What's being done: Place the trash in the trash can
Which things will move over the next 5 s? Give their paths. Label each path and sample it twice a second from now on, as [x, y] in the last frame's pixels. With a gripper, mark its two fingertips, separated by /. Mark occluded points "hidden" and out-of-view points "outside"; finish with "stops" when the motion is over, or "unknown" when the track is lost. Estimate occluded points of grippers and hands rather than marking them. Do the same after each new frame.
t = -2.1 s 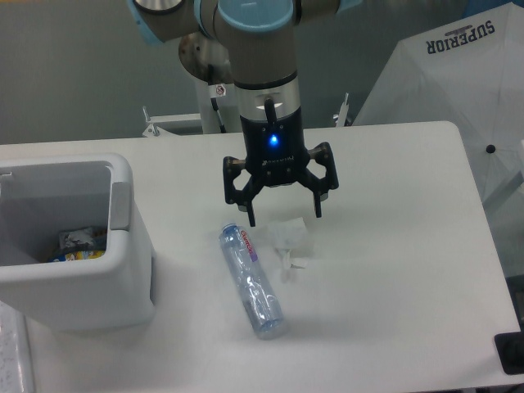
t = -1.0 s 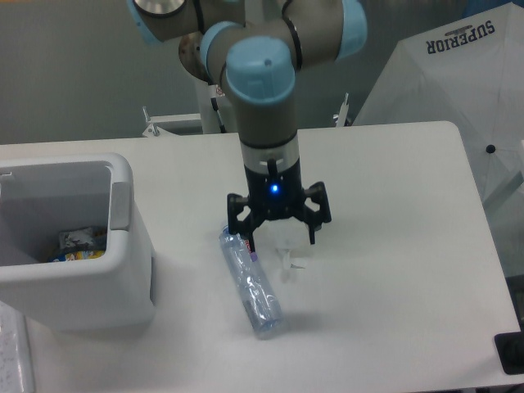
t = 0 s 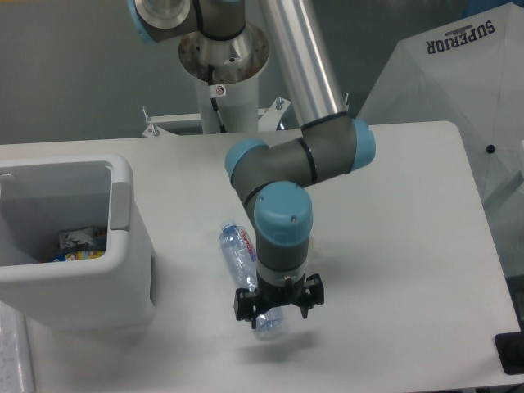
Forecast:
gripper: [304, 318]/[257, 327] [295, 321]/[249, 330] [292, 317]/[247, 326] [290, 318]/[246, 326] [286, 318]/[242, 327] [286, 318]/[243, 326] [286, 318]/[246, 326] [282, 319]/[247, 326] [279, 320]/[248, 325] [278, 321]/[249, 326] [277, 324]/[246, 329]

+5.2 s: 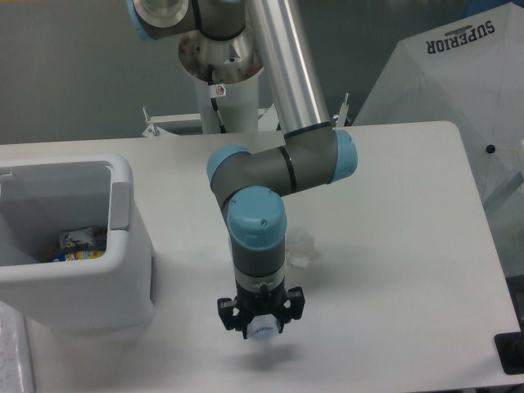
clear plastic bottle: [250, 286] [248, 316] [239, 332] [191, 293] [126, 252] [28, 237] [40, 230] [71, 226] [85, 222] stops
gripper: [281, 326]/[249, 331] [276, 364]/[238, 369] outside [239, 354]/[179, 355] [143, 313]/[77, 305] [16, 292]/outside [6, 286]/outside [26, 263]/outside [143, 239]/[66, 226] [265, 217]/[198, 216] [304, 222]/[249, 213]

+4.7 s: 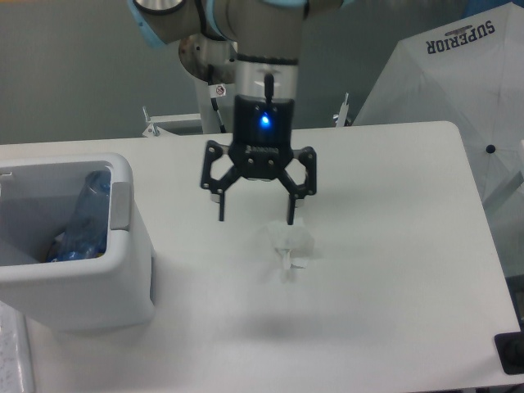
gripper: [288, 223]/[225, 219] [319, 218]/[266, 213] [327, 237]/[280, 229] [325, 237]/[283, 224] [318, 237]/[278, 222] [318, 241]/[278, 226] [320, 241]/[281, 228] [319, 241]/[284, 229] [312, 241]/[289, 232] [304, 239]/[296, 237] [309, 240]/[306, 239]

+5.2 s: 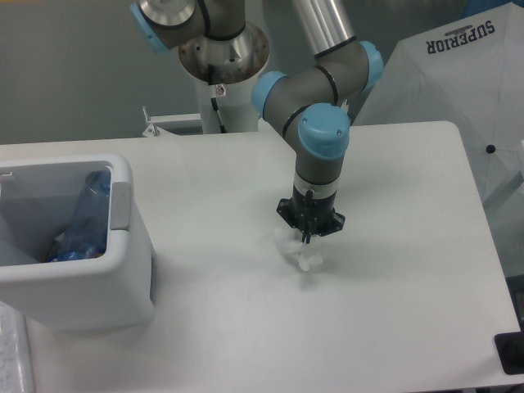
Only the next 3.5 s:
crumpled white tissue: [299, 248] [286, 282] [255, 307] [107, 278] [45, 242] [37, 230] [35, 241] [34, 250]
gripper: [310, 239]/[307, 238] [297, 272]/[294, 271] [278, 294]/[274, 294] [126, 261]/[120, 260] [57, 230]/[52, 227] [49, 220]/[45, 217] [42, 220]/[29, 208] [61, 225]/[17, 187]

